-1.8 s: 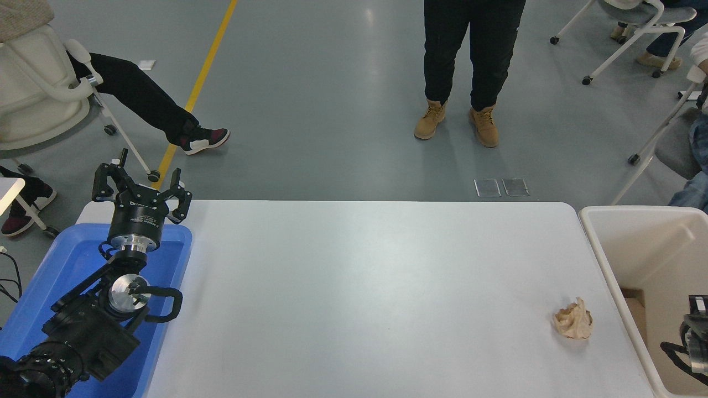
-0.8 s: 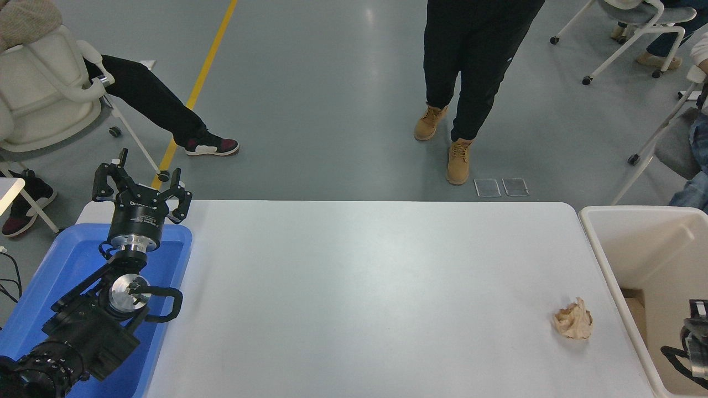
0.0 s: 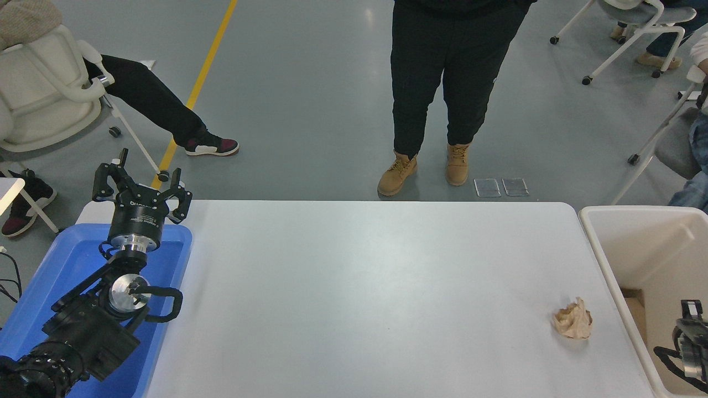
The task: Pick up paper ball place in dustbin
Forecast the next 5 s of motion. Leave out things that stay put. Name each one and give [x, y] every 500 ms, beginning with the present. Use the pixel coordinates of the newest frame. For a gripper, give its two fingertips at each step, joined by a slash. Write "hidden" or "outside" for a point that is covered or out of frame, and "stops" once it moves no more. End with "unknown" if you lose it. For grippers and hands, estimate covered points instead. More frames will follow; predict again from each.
robot's right gripper: [696, 330]/[696, 330] [695, 307]/[703, 351] outside outside [655, 104]/[697, 137] [576, 139]/[625, 163] [532, 148]/[585, 164] [519, 155]/[574, 167] [519, 161]/[573, 172] [524, 185]/[578, 197] [560, 235]/[613, 251]

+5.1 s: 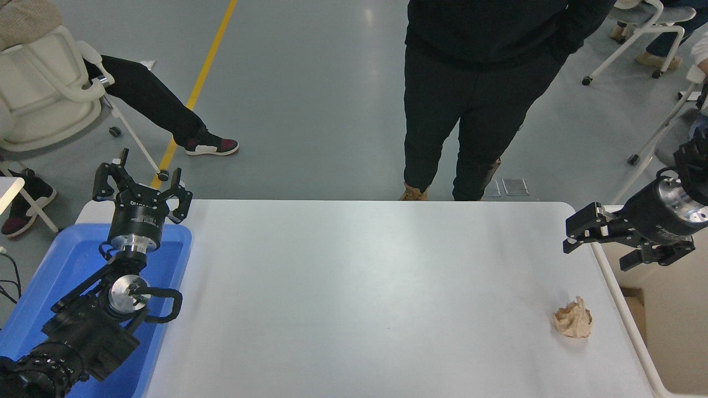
crumpled brown paper ball: [573, 321] [573, 321] [573, 321] [573, 321] [574, 325] [575, 316] [595, 256] [615, 186] [645, 149] [692, 156] hidden
robot's right gripper: [567, 246]/[619, 263] [584, 276]/[636, 293] [573, 284]/[621, 301] [565, 295]/[611, 311] [583, 312]/[584, 312] [585, 310]/[585, 310] [604, 251]/[604, 251] [625, 170]/[625, 170] [642, 138]/[642, 138] outside outside

